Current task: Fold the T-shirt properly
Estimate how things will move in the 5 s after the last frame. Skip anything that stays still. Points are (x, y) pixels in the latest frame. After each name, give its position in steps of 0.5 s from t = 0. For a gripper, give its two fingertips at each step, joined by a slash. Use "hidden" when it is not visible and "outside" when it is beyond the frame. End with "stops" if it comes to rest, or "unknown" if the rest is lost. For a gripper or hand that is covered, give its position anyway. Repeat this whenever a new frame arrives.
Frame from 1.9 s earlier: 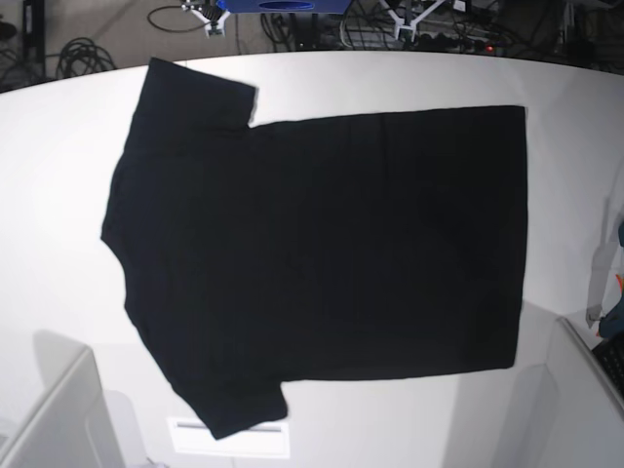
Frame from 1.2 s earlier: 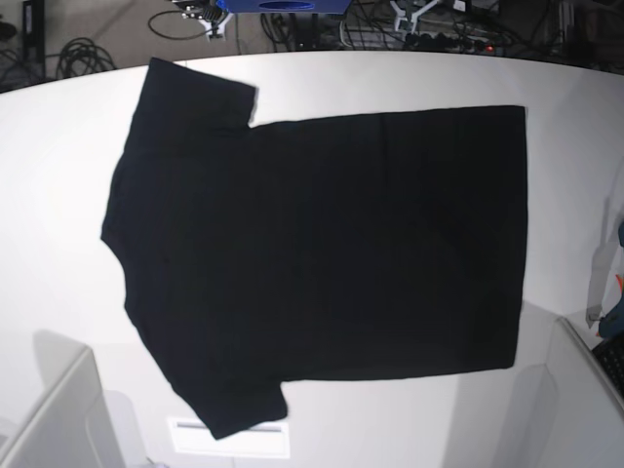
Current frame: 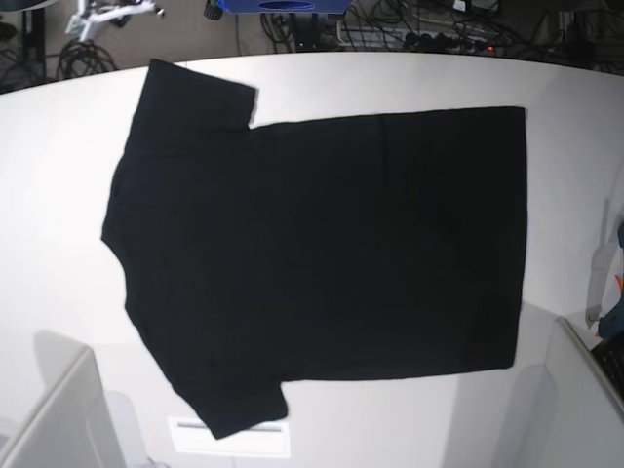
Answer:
black T-shirt: (312, 247) (312, 247) (312, 247) (312, 247) (312, 247) (312, 247) (312, 247) (312, 247) (312, 247) (315, 237) (318, 232)
robot's left gripper: outside (530, 59)/(530, 59) (558, 72)/(544, 78) (564, 91)/(539, 103) (550, 95)/(528, 106) (526, 106)/(505, 118) (535, 105)/(518, 121) (528, 113)/(511, 129) (512, 122)/(508, 126) (520, 108)/(519, 109) (526, 121)/(525, 121)
robot's right gripper: (116, 31)/(116, 31) (87, 136)/(80, 129) (112, 134)/(96, 119) (134, 137)/(118, 124) (150, 135)/(133, 124) (151, 122)/(151, 122) (150, 122)/(149, 122) (147, 122)/(146, 122) (147, 122)/(147, 122) (141, 114)/(140, 114) (135, 140)/(134, 139)

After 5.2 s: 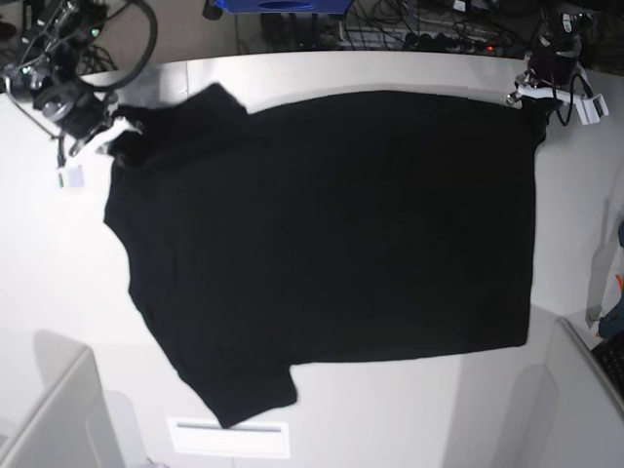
black T-shirt: (318, 234) (320, 254) (322, 264) (325, 275) (326, 279) (326, 281) (327, 280) (328, 278) (328, 278) (328, 278) (329, 258)
robot's left gripper: (529, 134)/(529, 134) (521, 179)/(520, 180) (545, 193)/(544, 194) (539, 213)/(539, 214) (545, 228)/(544, 228) (546, 236)/(545, 236) (583, 213)/(566, 243) (559, 152)/(546, 181) (542, 177)/(529, 204) (541, 184)/(529, 205) (531, 191)/(530, 192)
robot's right gripper: (133, 168)/(133, 168) (137, 219)/(136, 218) (156, 260)/(155, 260) (161, 274)/(160, 274) (159, 286)/(158, 285) (162, 291)/(161, 290) (144, 295)/(125, 285) (146, 219)/(129, 198) (146, 228)/(133, 206) (139, 227)/(131, 210) (134, 212)/(134, 211)

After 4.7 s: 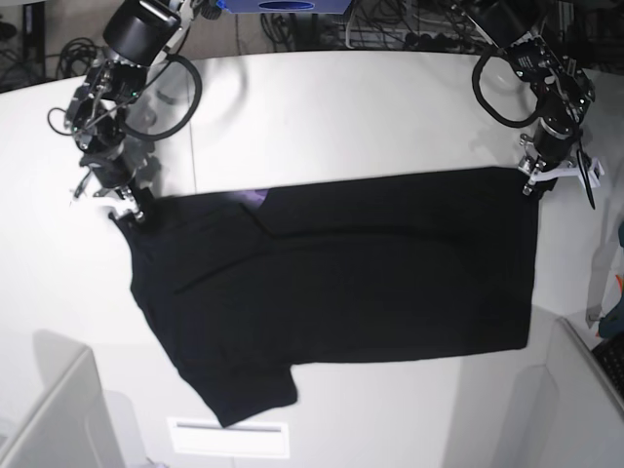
black T-shirt: (328, 278) (330, 245) (329, 207) (325, 186) (327, 180) stops
robot's left gripper: (535, 188)/(528, 200) (533, 176)/(532, 178) (552, 120)/(551, 122) (550, 116)/(549, 117) (553, 107)/(547, 112) (610, 107)/(585, 136) (586, 138)/(586, 138) (576, 145)/(576, 145) (576, 145)/(576, 145) (575, 147)/(575, 147) (584, 152)/(584, 152)
robot's right gripper: (138, 226)/(131, 210) (134, 199)/(133, 198) (131, 118)/(131, 117) (123, 99)/(122, 99) (120, 113)/(106, 93) (115, 172)/(97, 156) (171, 306)/(146, 293) (163, 309)/(139, 297) (180, 307)/(156, 297) (188, 298)/(171, 294) (178, 298)/(178, 298)

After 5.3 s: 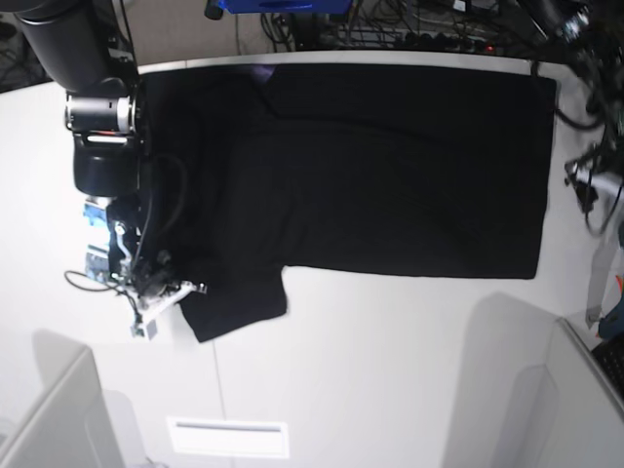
black T-shirt: (327, 180) (327, 180) (327, 180) (327, 180) (328, 173) (331, 162) (334, 147) (338, 130) (341, 123) stops
robot's left gripper: (620, 198)/(580, 210) (557, 255)/(525, 264) (540, 276)/(511, 284) (524, 277)/(523, 277) (534, 271)/(533, 271) (543, 240)/(542, 240) (565, 226)/(564, 226) (558, 182)/(557, 182) (568, 167)/(567, 167) (564, 151)/(563, 151) (574, 151)/(558, 150)
robot's right gripper: (180, 299)/(179, 298) (181, 298)/(180, 298) (181, 299)/(181, 298) (181, 298)/(181, 298) (178, 308)/(177, 308) (149, 281)/(149, 281) (143, 241)/(143, 241) (135, 168)/(134, 168) (129, 142)/(129, 142) (142, 128)/(141, 128) (147, 122)/(133, 121)

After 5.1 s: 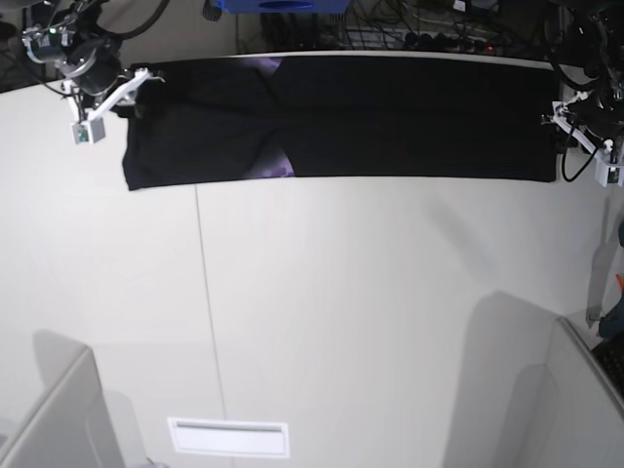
black T-shirt: (340, 119) (340, 119) (328, 153) (317, 170) (308, 176) (300, 181) (300, 181) (313, 181) (317, 180) (300, 179) (290, 180)
robot's left gripper: (580, 151)/(553, 150) (556, 148)/(556, 148) (508, 159)/(508, 159) (484, 196)/(484, 196) (557, 213)/(557, 213) (560, 183)/(523, 195) (523, 190)/(490, 201) (484, 194)/(482, 195) (526, 190)/(523, 190) (437, 181)/(433, 180) (374, 197)/(370, 196)
robot's right gripper: (147, 122)/(131, 121) (162, 139)/(162, 139) (170, 169)/(170, 169) (120, 189)/(119, 189) (111, 204)/(111, 204) (154, 193)/(153, 193) stops

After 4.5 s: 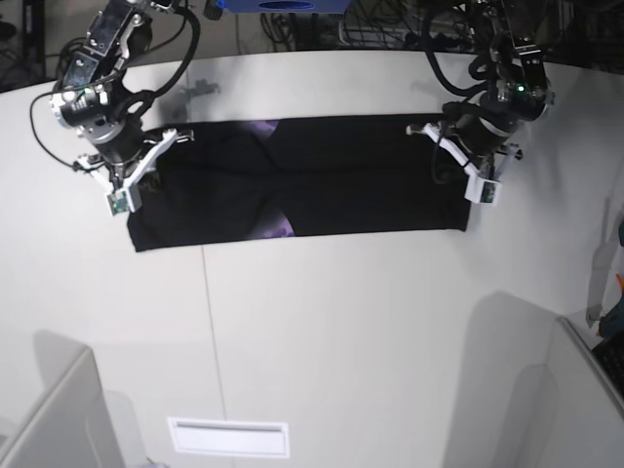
black T-shirt: (300, 179) (290, 180) (283, 180) (281, 180) stops
robot's left gripper: (437, 181)/(433, 180) (374, 197)/(370, 196) (354, 199)/(350, 198) (342, 196)/(339, 196) (336, 197)/(332, 196) (336, 197)/(332, 196) (343, 200)/(320, 197) (301, 214)/(269, 209) (532, 174)/(532, 174) (541, 148)/(540, 148) (467, 154)/(467, 154)
robot's right gripper: (156, 195)/(156, 195) (155, 195)/(155, 195) (155, 196)/(155, 196) (155, 196)/(155, 196) (155, 196)/(155, 196) (155, 195)/(155, 195) (155, 194)/(155, 194) (139, 197)/(139, 197) (122, 198)/(84, 195) (151, 208)/(122, 198) (170, 209)/(145, 199)

